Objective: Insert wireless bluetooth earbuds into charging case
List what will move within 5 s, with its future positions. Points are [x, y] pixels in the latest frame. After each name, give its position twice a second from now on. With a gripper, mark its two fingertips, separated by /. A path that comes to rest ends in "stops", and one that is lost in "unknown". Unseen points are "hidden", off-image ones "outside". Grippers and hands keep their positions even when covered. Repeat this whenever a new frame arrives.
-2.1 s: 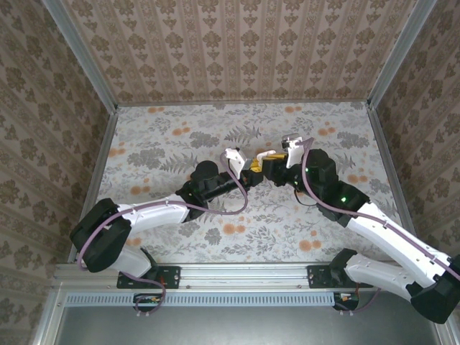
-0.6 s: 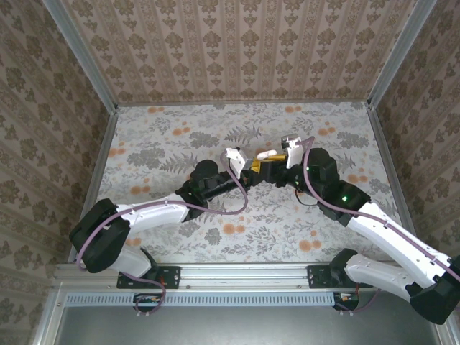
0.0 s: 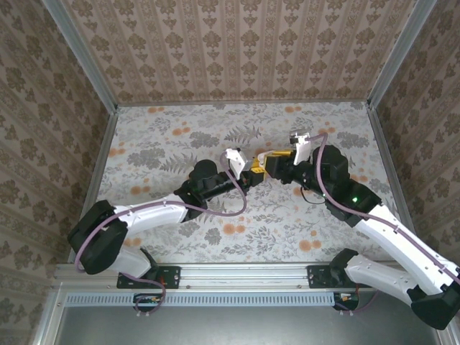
white earbud charging case: [267, 158] [267, 157] [267, 157] [267, 158] [267, 159] [267, 160] [267, 161] [267, 162] [273, 170] [274, 172] [275, 173]
white wireless earbud: hidden [272, 160] [272, 160] [272, 160] hidden hidden hidden [272, 165] [277, 172] [278, 174] [279, 176]
robot's left gripper: [267, 164]/[269, 167] [266, 162]/[269, 166] [266, 162]/[268, 166] [266, 163]/[268, 167] [266, 164]/[268, 168] [266, 165]/[269, 169] [266, 166]/[269, 170] [267, 167]/[269, 171] [270, 172]/[272, 176] [271, 177]/[273, 181] [272, 177]/[274, 182]
robot's right gripper: [266, 155]/[274, 152] [271, 166]/[275, 164] [267, 170]/[269, 169] [265, 167]/[268, 166] [267, 164]/[270, 163] [265, 163]/[268, 162] [266, 164]/[269, 163] [278, 155]/[285, 152] [289, 144]/[300, 148] [277, 147]/[286, 152] [276, 156]/[283, 160]

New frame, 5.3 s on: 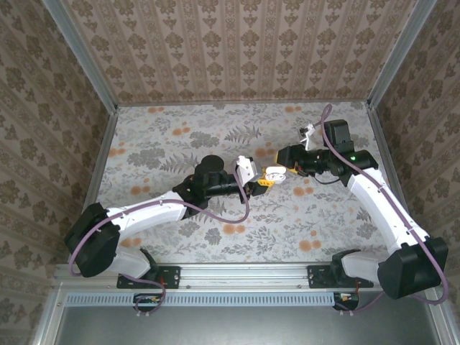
white earbud charging case: [275, 175] [275, 177] [275, 179] [265, 189] [257, 195] [253, 195] [249, 194] stops
robot's left gripper: [273, 177]/[274, 182] [272, 179]/[274, 184] [271, 178]/[273, 182] [259, 186]/[262, 188] [259, 195]/[261, 195] [253, 197]/[256, 197] [243, 197]/[251, 197] [223, 185]/[235, 186] [162, 172]/[188, 170] [136, 167]/[163, 164] [141, 168]/[166, 169]
robot's right gripper: [275, 159]/[282, 163] [276, 165]/[283, 169] [279, 169]/[287, 172] [292, 175]/[304, 180] [292, 175]/[304, 180] [292, 177]/[304, 182] [292, 177]/[305, 182] [312, 164]/[331, 169] [315, 176]/[337, 177] [311, 163]/[332, 163] [307, 160]/[332, 159]

